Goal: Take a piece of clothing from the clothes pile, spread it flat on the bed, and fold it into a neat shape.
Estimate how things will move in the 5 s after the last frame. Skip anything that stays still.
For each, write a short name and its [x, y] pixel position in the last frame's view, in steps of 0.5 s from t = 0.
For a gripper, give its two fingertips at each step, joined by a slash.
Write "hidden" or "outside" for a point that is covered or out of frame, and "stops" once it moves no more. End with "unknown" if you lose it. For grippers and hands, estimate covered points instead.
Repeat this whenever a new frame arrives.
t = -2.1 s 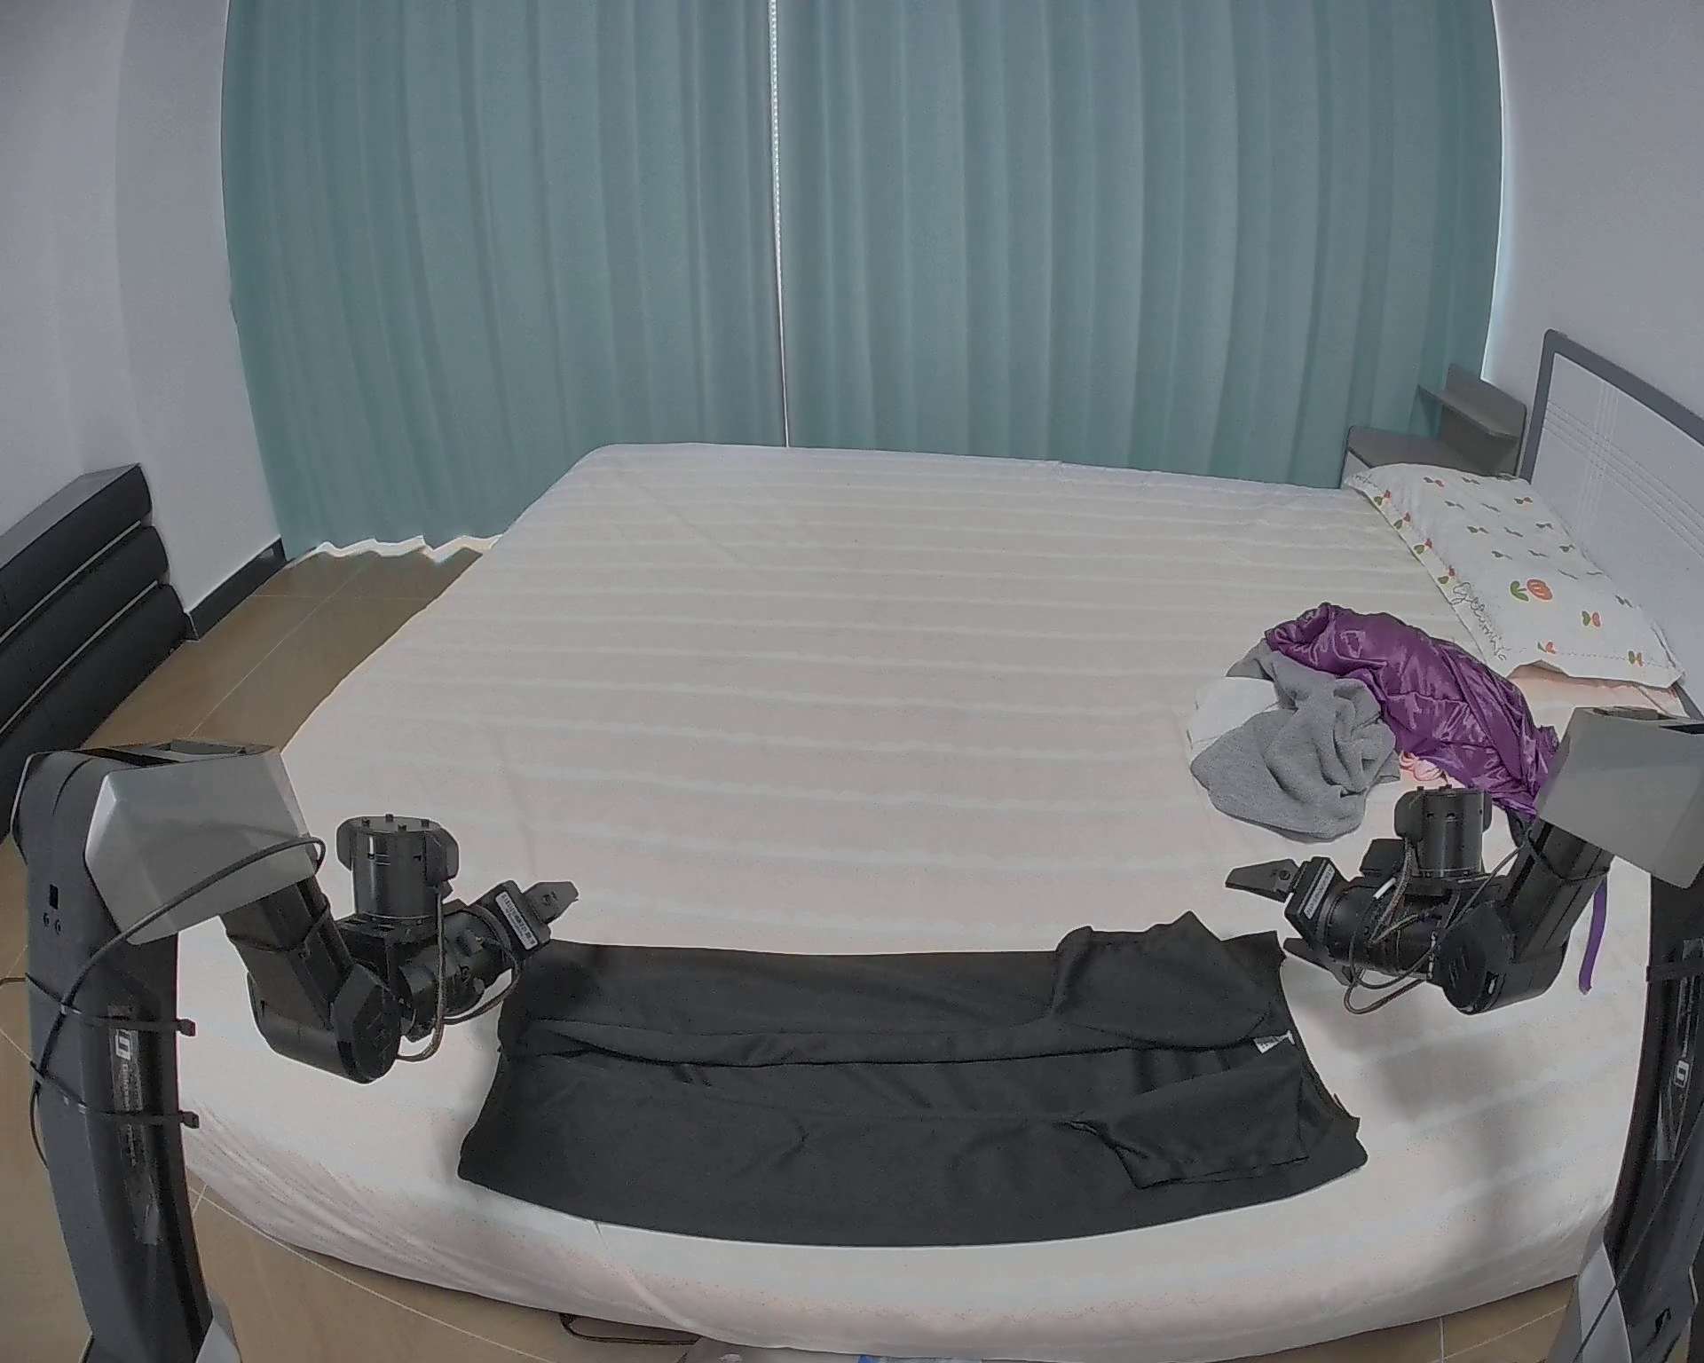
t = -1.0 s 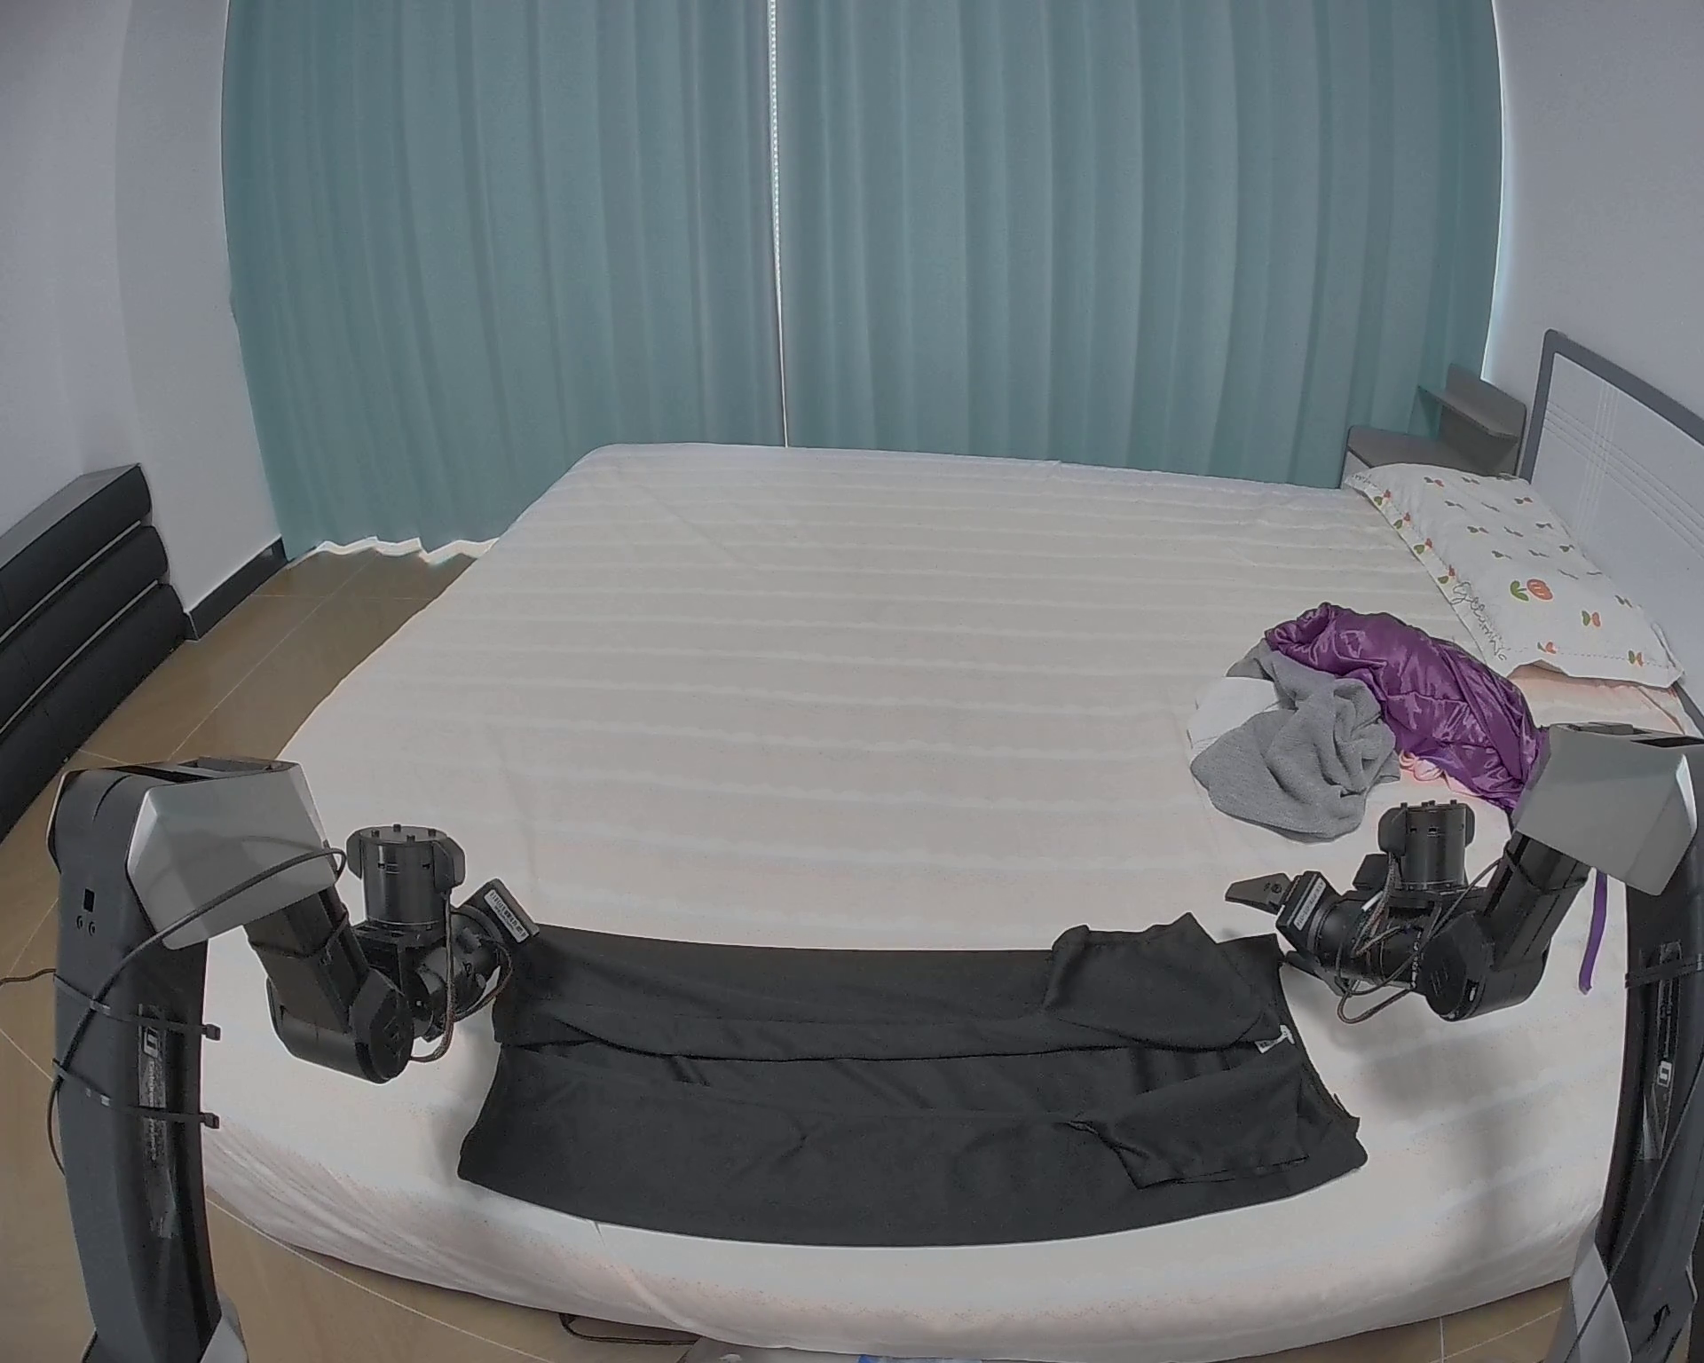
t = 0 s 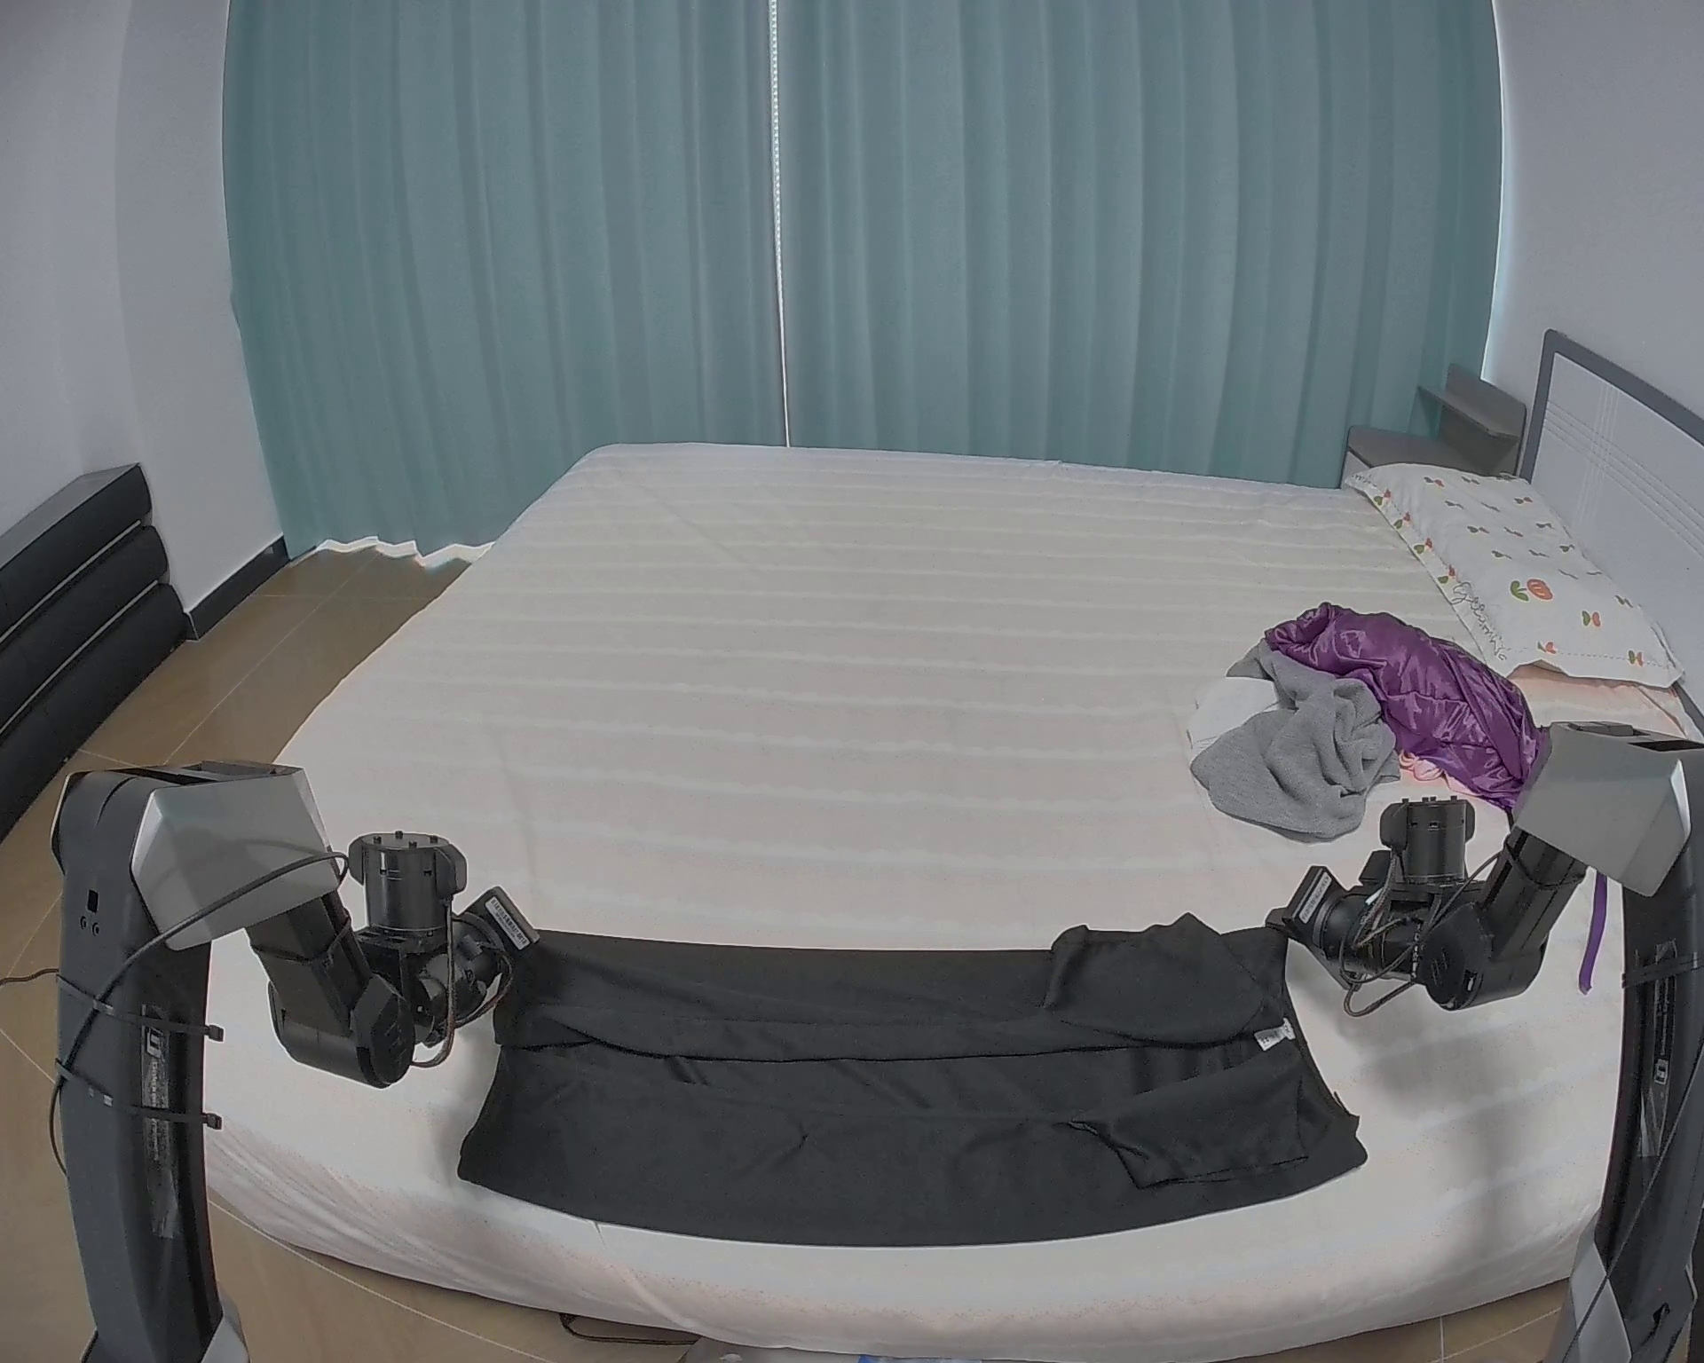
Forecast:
robot's left gripper: [501, 925]/[506, 922] [489, 940]/[523, 912] [459, 955]/[525, 885] [452, 952]/[518, 880] [449, 961]/[516, 889] [469, 1011]/[547, 944] [468, 1039]/[554, 975] [501, 1014]/[520, 1000] [505, 997]/[510, 993] [504, 991]/[509, 988] [503, 929]/[507, 926]
robot's right gripper: [1275, 920]/[1278, 924] [1256, 891]/[1302, 942] [1211, 896]/[1273, 950] [1175, 955]/[1240, 988] [1225, 990]/[1229, 992] [1225, 991]/[1255, 1004] [1242, 939]/[1309, 1006] [1223, 957]/[1295, 1032] [1196, 964]/[1274, 1034] [1231, 1003]/[1235, 1007] [1255, 934]/[1260, 938]

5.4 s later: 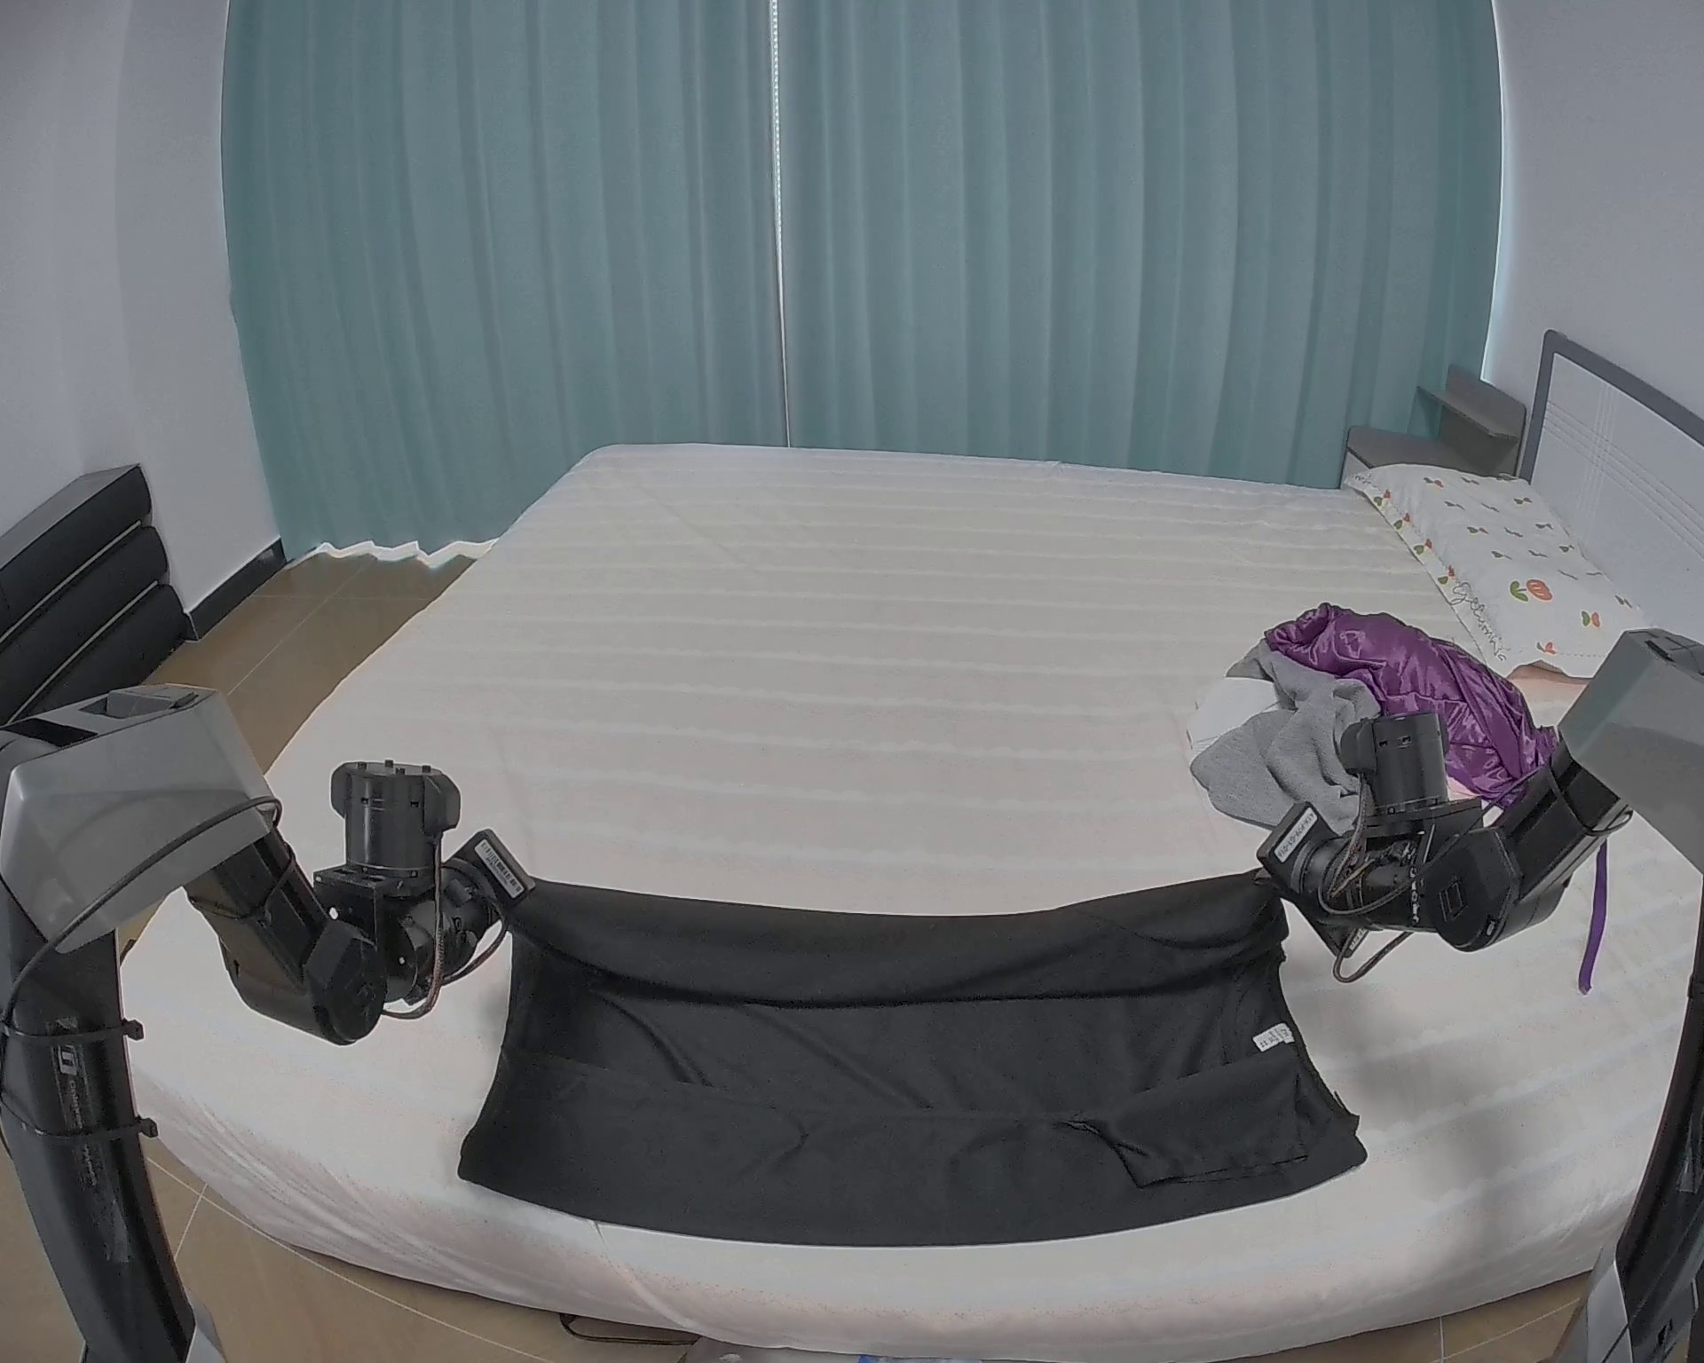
black garment: [905, 1062] [903, 1027] [904, 1048] [905, 1084] stops
robot's left gripper: [493, 877]/[497, 873] [485, 792]/[489, 788] [480, 848]/[484, 844] [479, 977]/[484, 974] [481, 1056]/[522, 1034] [453, 1009]/[544, 948] [490, 956]/[567, 905] [496, 934]/[501, 931] [497, 945]/[501, 941] [502, 951]/[506, 948] [481, 974]/[546, 923]
robot's right gripper: [1266, 876]/[1270, 881] [1270, 809]/[1274, 814] [1275, 849]/[1278, 854] [1283, 948]/[1287, 952] [1272, 1011]/[1283, 1019] [1243, 927]/[1318, 991] [1228, 904]/[1293, 970] [1226, 907]/[1289, 972] [1241, 926]/[1274, 959] [1274, 939]/[1278, 943] [1278, 941]/[1281, 944]

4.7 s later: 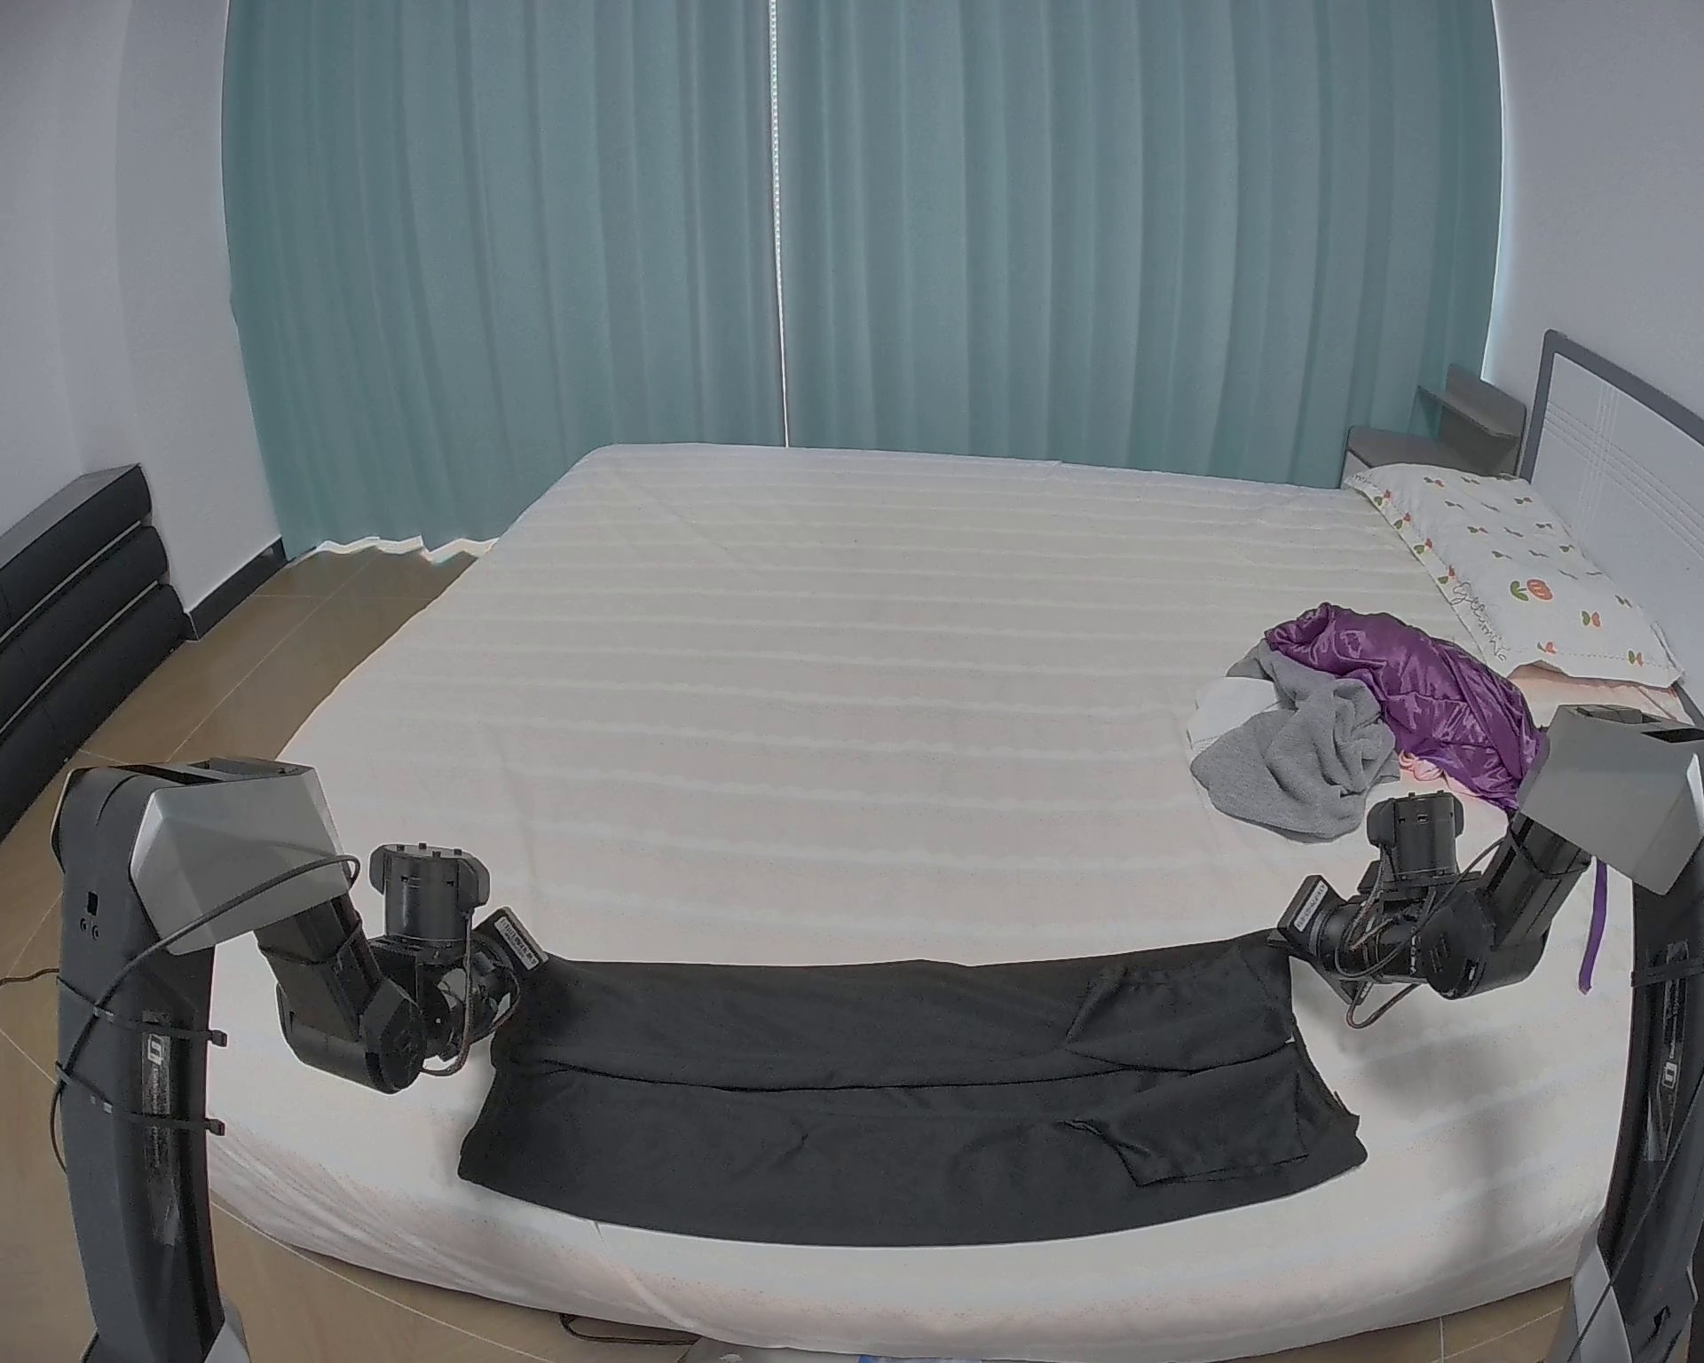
black garment: [908, 1094] [908, 1094] [908, 1094] [908, 1091] [908, 1086] [908, 1080] [908, 1074] [907, 1066] [906, 1056] stops
robot's left gripper: [503, 952]/[507, 948] [478, 977]/[556, 914] [495, 963]/[568, 896] [520, 943]/[525, 940] [506, 936]/[510, 933] [477, 965]/[546, 908] [458, 984]/[534, 914] [461, 1006]/[533, 929] stops
robot's right gripper: [1277, 940]/[1281, 943] [1278, 941]/[1281, 944] [1278, 940]/[1281, 943] [1278, 938]/[1281, 942] [1281, 927]/[1284, 931] [1258, 905]/[1304, 958] [1276, 910]/[1329, 987] [1202, 907]/[1273, 961] [1164, 882]/[1239, 927] [1170, 889]/[1242, 933] [1201, 920]/[1218, 930]

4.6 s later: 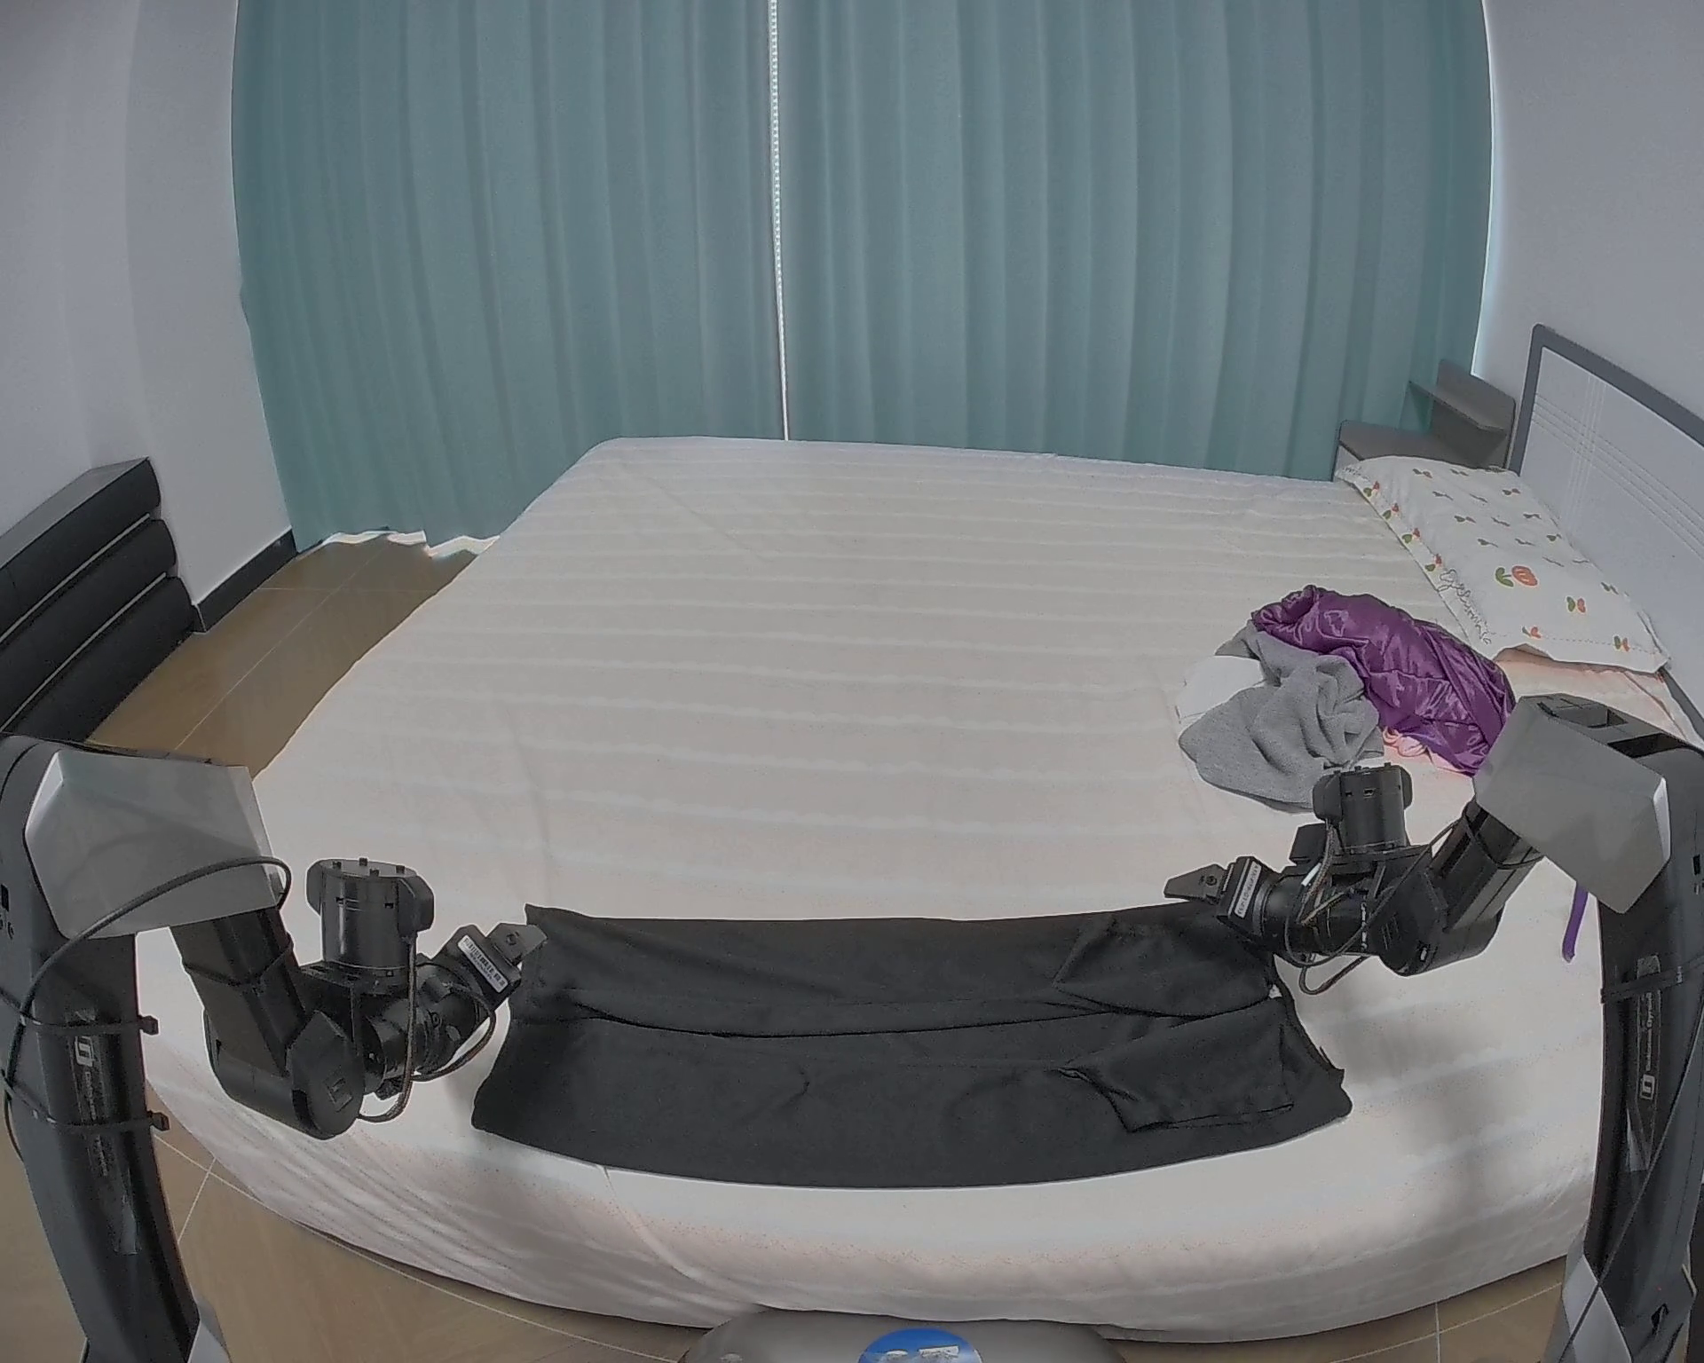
black garment: [905, 1044] [905, 1044] [910, 1040] [913, 1040] [912, 1041] [911, 1041] [911, 1065] [911, 1082] stops
robot's left gripper: [464, 1011]/[536, 935] [465, 1010]/[536, 934] [464, 1010]/[536, 935] [464, 1010]/[535, 934] [465, 1010]/[536, 934] [464, 1000]/[535, 924] [463, 999]/[534, 924] [475, 1023]/[562, 967] [490, 1035]/[584, 1001] [494, 1034]/[593, 1009] [505, 1042]/[606, 1026]
robot's right gripper: [1173, 891]/[1245, 935] [1208, 923]/[1212, 926] [1214, 884]/[1217, 886] [1210, 881]/[1214, 883] [1185, 892]/[1215, 907] [1204, 872]/[1274, 927] [1274, 917]/[1328, 991] [1282, 963]/[1328, 1041] [1282, 973]/[1322, 1053] [1279, 987]/[1319, 1065] [1278, 989]/[1318, 1067]

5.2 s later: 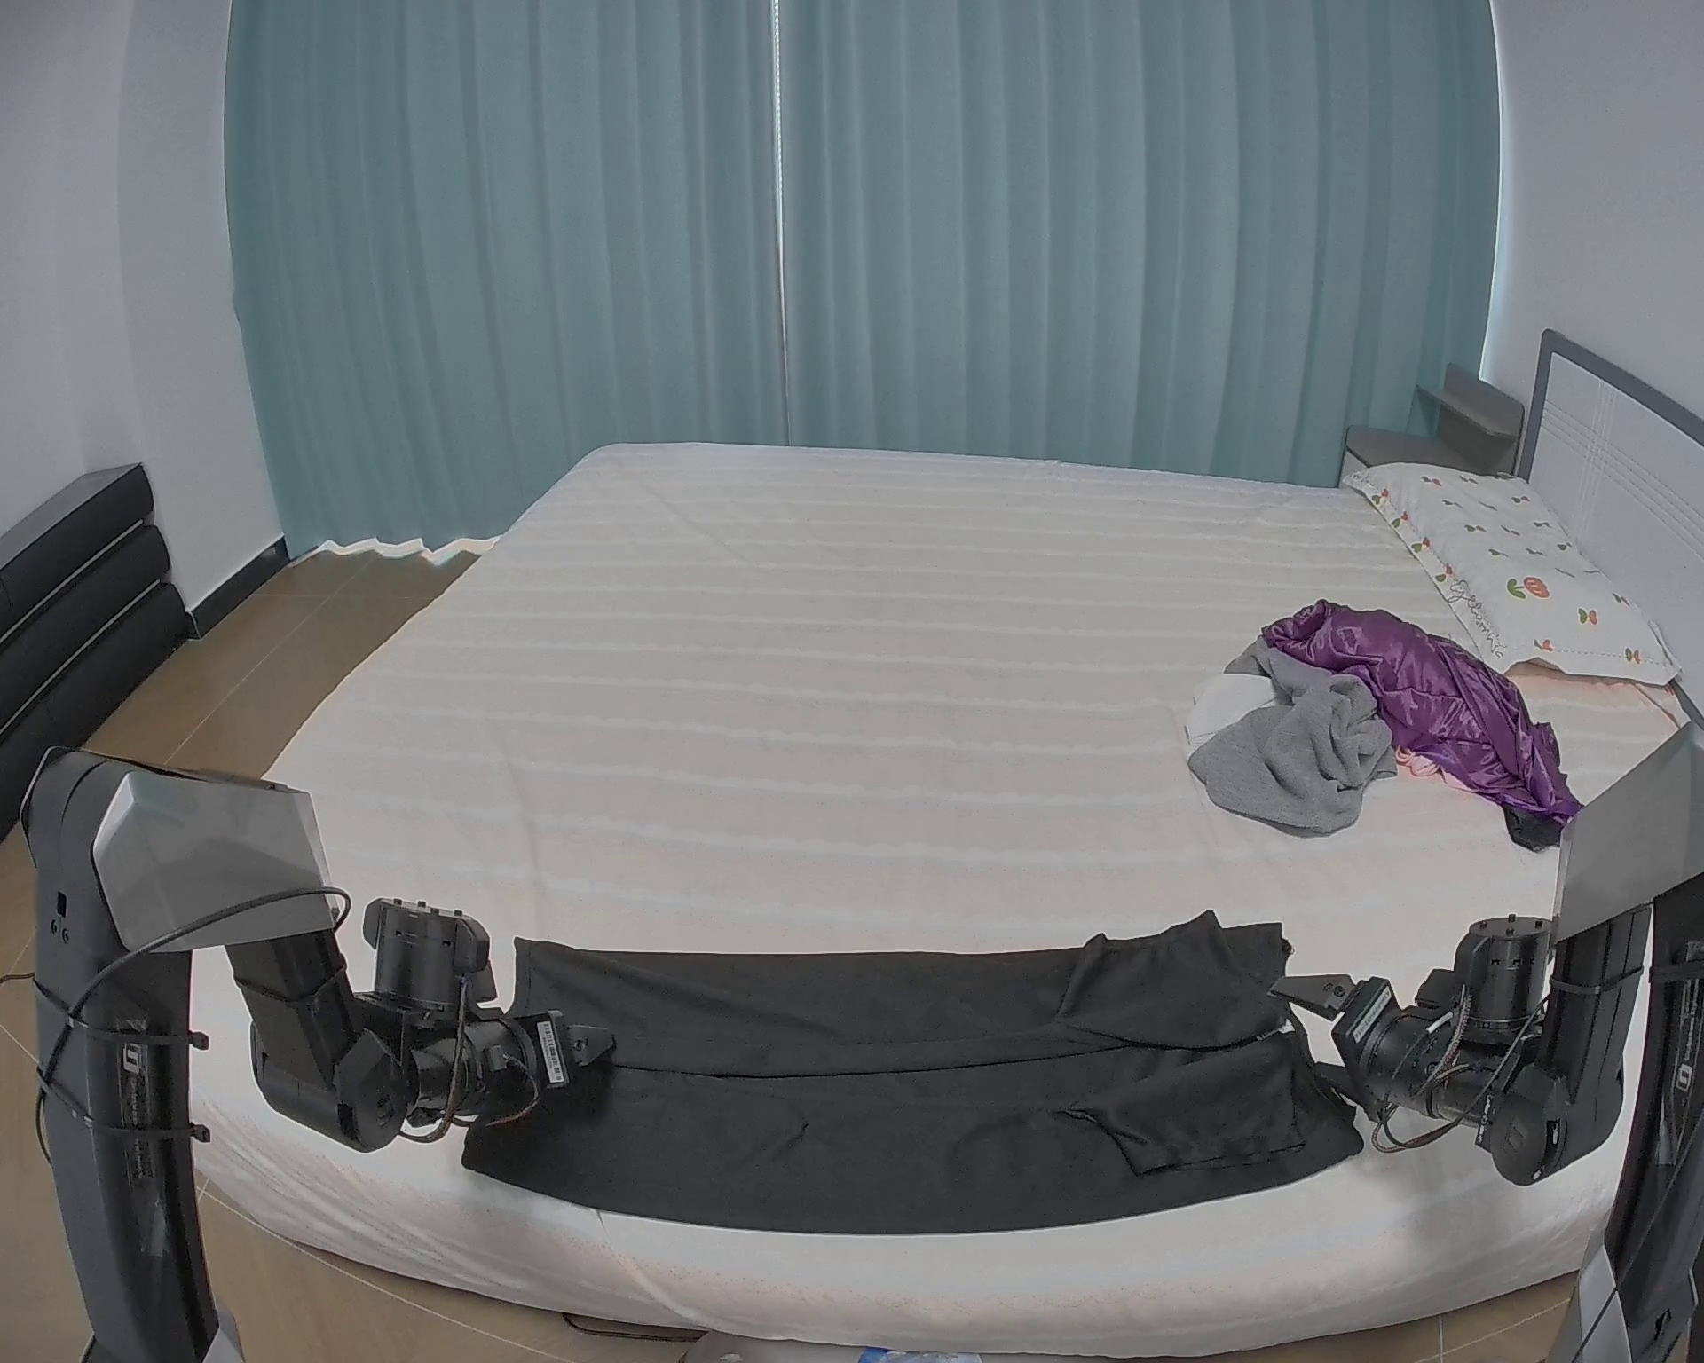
black garment: [911, 1083] [911, 1083] [911, 1081] [911, 1062] [914, 1044] [898, 1044] [853, 1047] [785, 1049] [745, 1053] [729, 1056] [729, 1044]
robot's left gripper: [518, 1047]/[607, 1034] [556, 1039]/[564, 1038] [556, 1026]/[564, 1024] [557, 1020]/[565, 1018] [563, 996]/[571, 993] [581, 967]/[589, 964] [615, 924]/[624, 920] [705, 928]/[715, 925] [789, 940]/[800, 937] [743, 975]/[866, 941] [653, 1012]/[759, 949]

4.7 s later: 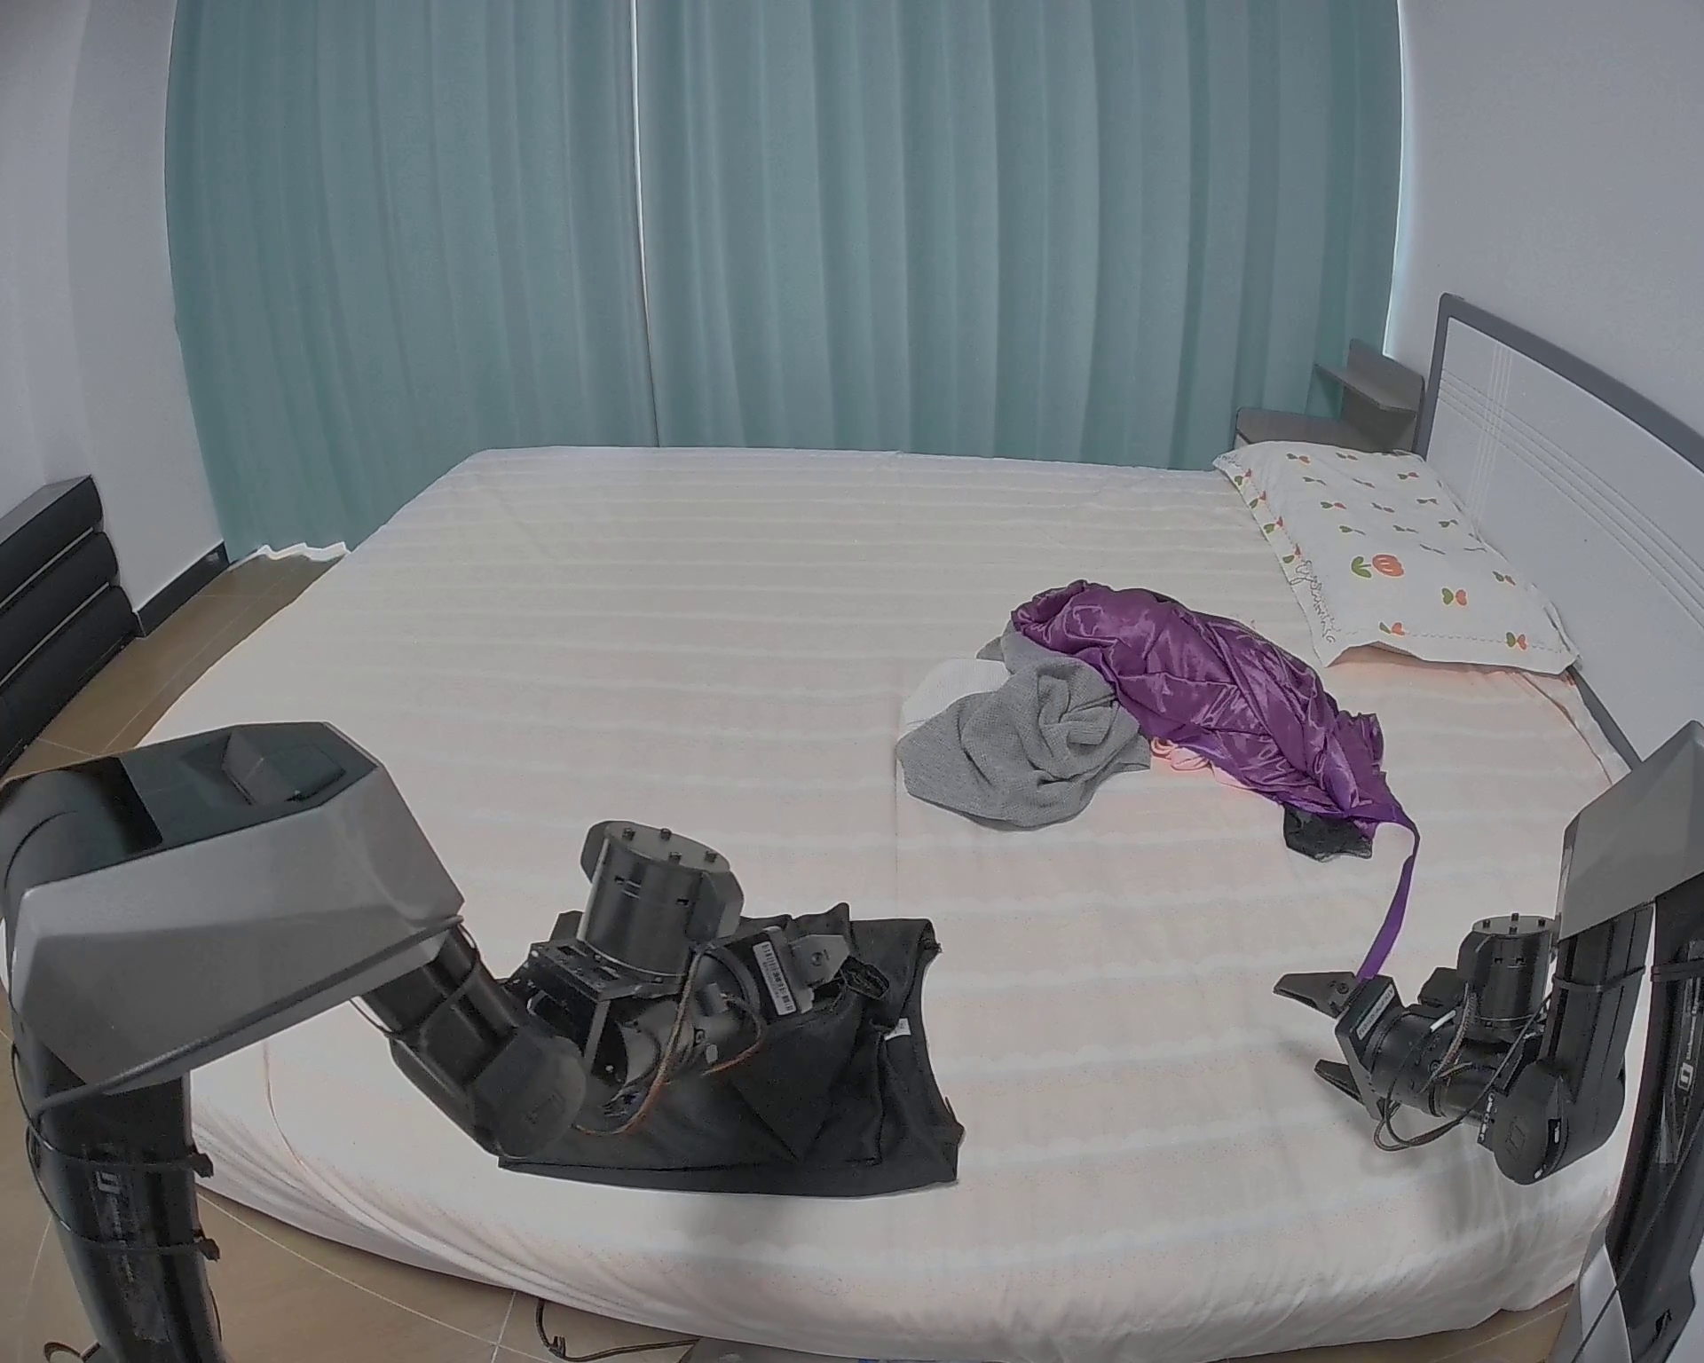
black garment: [729, 1057] [729, 1035] [733, 1016] [771, 1014] [883, 1014] [976, 1013] [985, 1020] stops
robot's left gripper: [712, 985]/[833, 942] [635, 1029]/[728, 955] [601, 1019]/[679, 932] [587, 1008]/[656, 914] [585, 1007]/[653, 914] [587, 1008]/[655, 914] [588, 1014]/[658, 923] stops
robot's right gripper: [1282, 986]/[1321, 1065] [1282, 987]/[1321, 1065] [1282, 987]/[1321, 1066] [1282, 988]/[1321, 1067] [1283, 985]/[1321, 1063] [1232, 997]/[1287, 1067] [1094, 1065]/[1201, 1084] [1013, 1026]/[1134, 1027] [1054, 1021]/[1175, 1018] [1174, 1039]/[1292, 1039] [1180, 1006]/[1294, 1015]

